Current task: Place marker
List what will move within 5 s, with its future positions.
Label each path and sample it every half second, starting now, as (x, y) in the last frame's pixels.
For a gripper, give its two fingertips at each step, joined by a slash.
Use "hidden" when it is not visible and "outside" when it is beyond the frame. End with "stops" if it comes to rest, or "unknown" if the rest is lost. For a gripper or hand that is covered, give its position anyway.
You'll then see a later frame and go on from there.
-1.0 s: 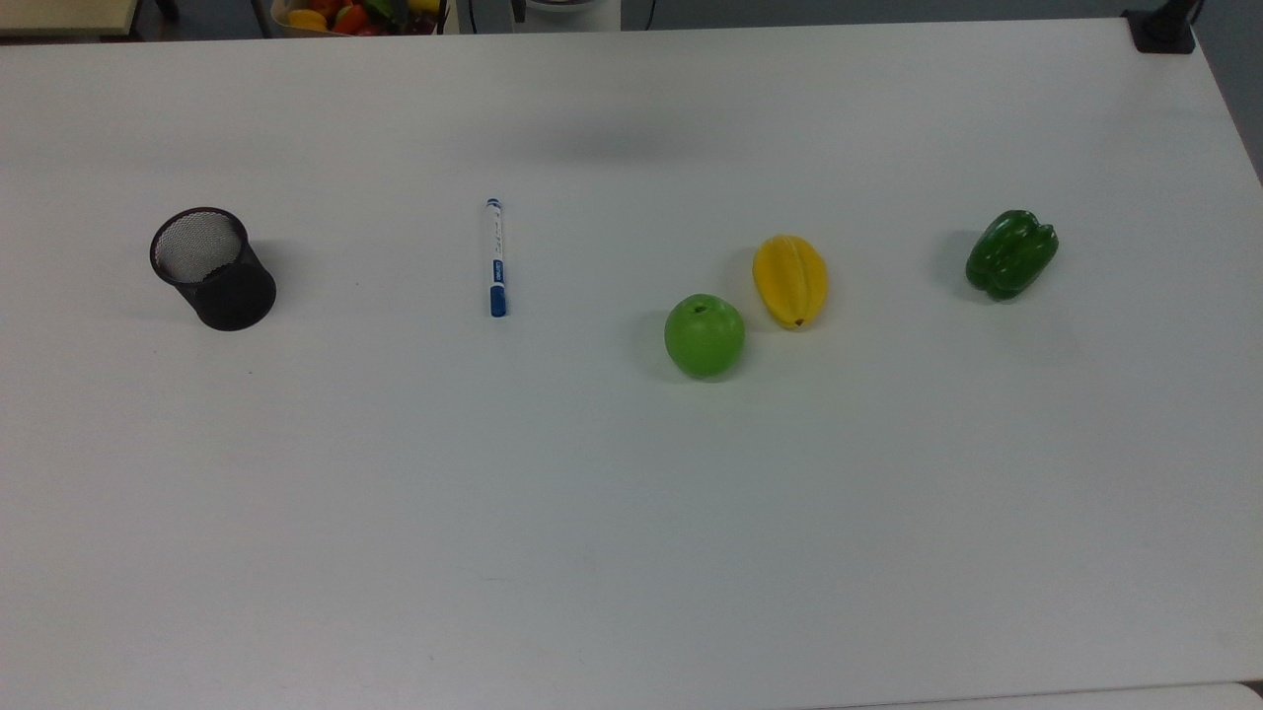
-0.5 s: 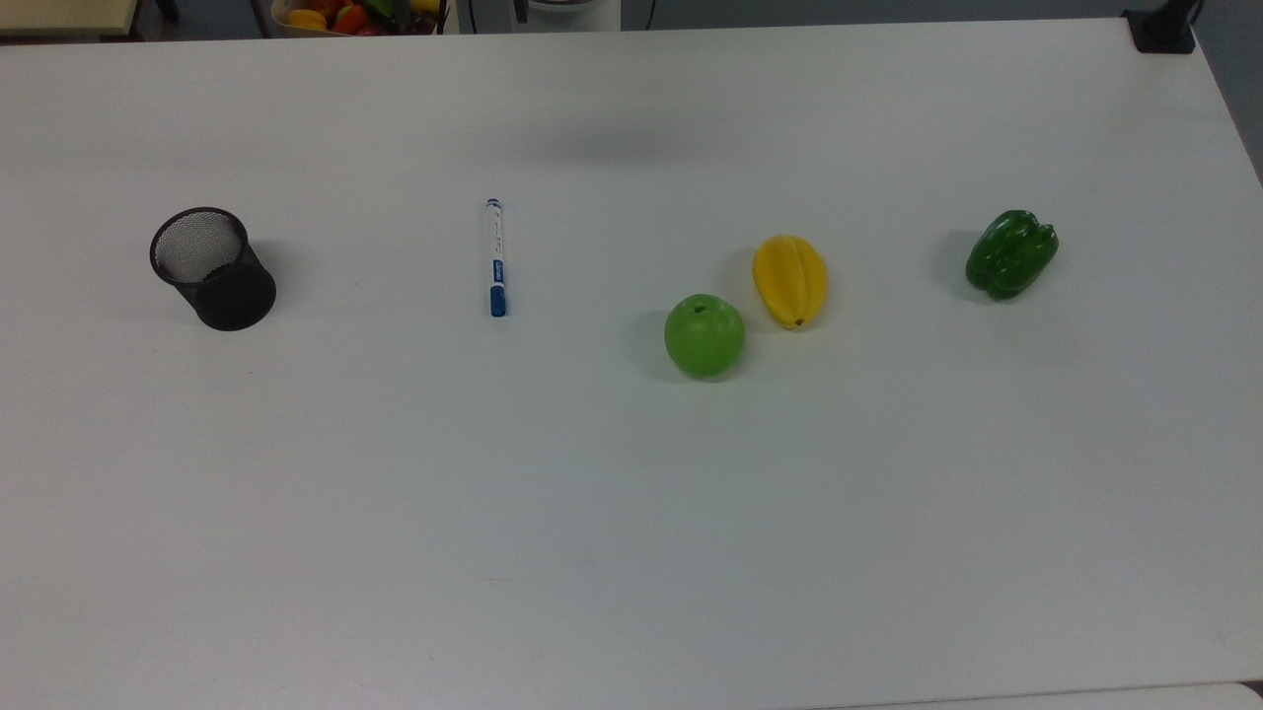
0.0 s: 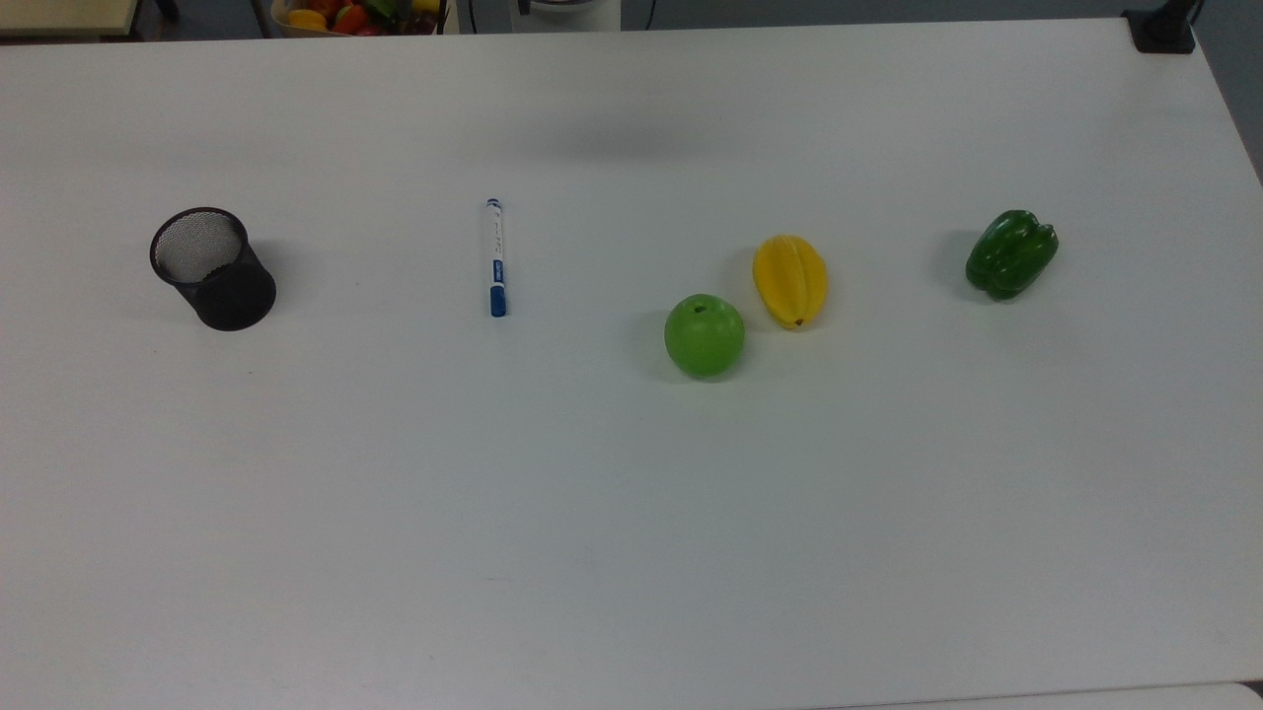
white marker with blue cap: (497, 258) (497, 258) (497, 258) (497, 258) (497, 258) (497, 258) (493, 258) (487, 240) (488, 167) (460, 92) (317, 72)
gripper: (413, 14)/(523, 12) (407, 35)/(518, 29) (416, 155)/(518, 152) (433, 238)/(525, 237) (449, 280)/(532, 277) (458, 288)/(522, 284) (485, 288)/(503, 287) (482, 281)/(498, 280) (489, 218)/(507, 218) (457, 122)/(476, 121) (294, 94)/(315, 94)

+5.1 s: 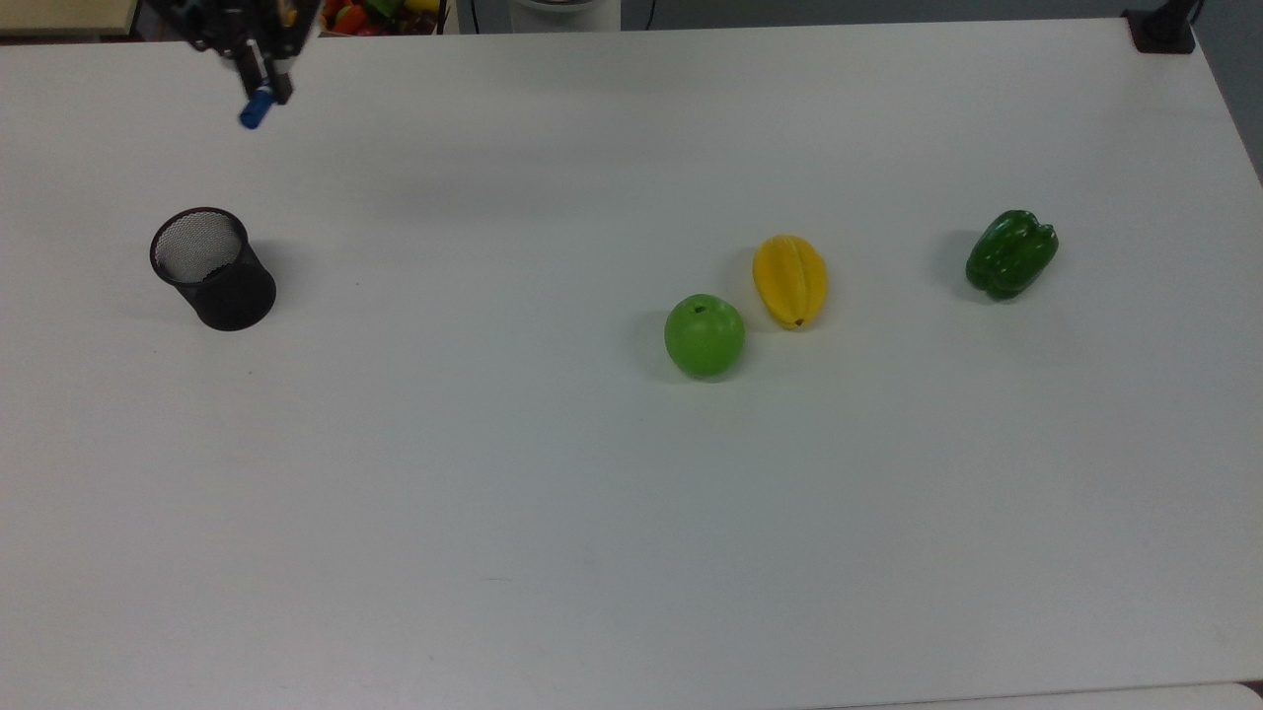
white marker with blue cap: (288, 71) (174, 151) (145, 210) (151, 232) (170, 247) (201, 268) stops
gripper: (264, 101)/(285, 102) (140, 172)/(161, 177) (116, 232)/(135, 238) (123, 248)/(140, 255) (142, 259)/(159, 266) (132, 255)/(175, 272) (107, 231)/(194, 268) (138, 146)/(228, 175) (274, 45)/(358, 70) (450, 16)/(551, 36) (463, 14)/(576, 20)

